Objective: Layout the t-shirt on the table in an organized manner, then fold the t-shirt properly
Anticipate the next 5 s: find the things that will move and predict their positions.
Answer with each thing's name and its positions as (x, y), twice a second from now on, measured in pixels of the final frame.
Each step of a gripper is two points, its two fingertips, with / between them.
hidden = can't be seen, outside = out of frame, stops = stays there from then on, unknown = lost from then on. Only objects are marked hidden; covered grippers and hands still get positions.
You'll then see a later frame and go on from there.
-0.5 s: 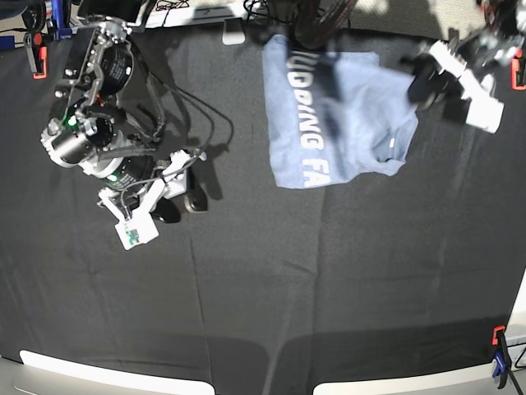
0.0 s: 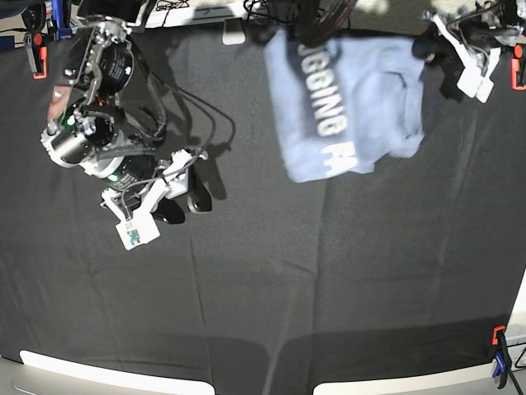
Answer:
blue t-shirt: (343, 104) (340, 114) (338, 123) (335, 133) (335, 136) (337, 135) (346, 126) (348, 121) (348, 121) (348, 121) (344, 127)
robot's left gripper: (425, 57)/(416, 53) (436, 108)/(420, 101) (421, 96)/(405, 90) (404, 77)/(393, 73) (367, 73)/(357, 70) (385, 121)/(374, 118) (407, 168)/(396, 166) (441, 173)/(430, 170) (406, 121)/(393, 115) (400, 115)/(388, 110) (400, 115)/(388, 110)
robot's right gripper: (209, 211)/(186, 220) (298, 186)/(278, 204) (326, 168)/(310, 183) (290, 206)/(272, 217) (279, 216)/(262, 227) (301, 162)/(288, 173) (330, 80)/(318, 94) (295, 158)/(276, 176) (271, 219)/(253, 231) (299, 174)/(287, 184) (275, 209)/(274, 210)

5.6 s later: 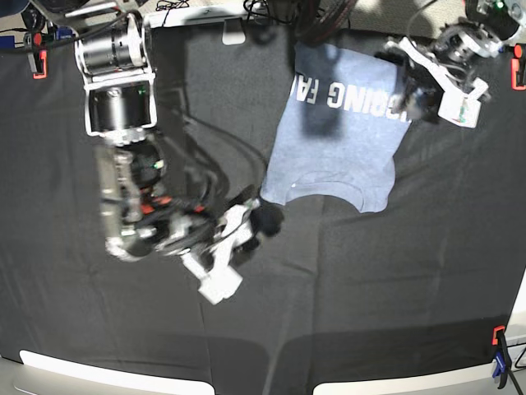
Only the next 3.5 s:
robot's left gripper: (412, 117)/(399, 111) (431, 130)/(431, 130) (473, 102)/(473, 102) (463, 22)/(462, 22) outside outside (425, 8)/(419, 9) (380, 11)/(374, 13)
robot's right gripper: (283, 234)/(266, 244) (181, 215)/(180, 215) (108, 108)/(107, 108) (103, 26)/(103, 26) outside outside outside outside

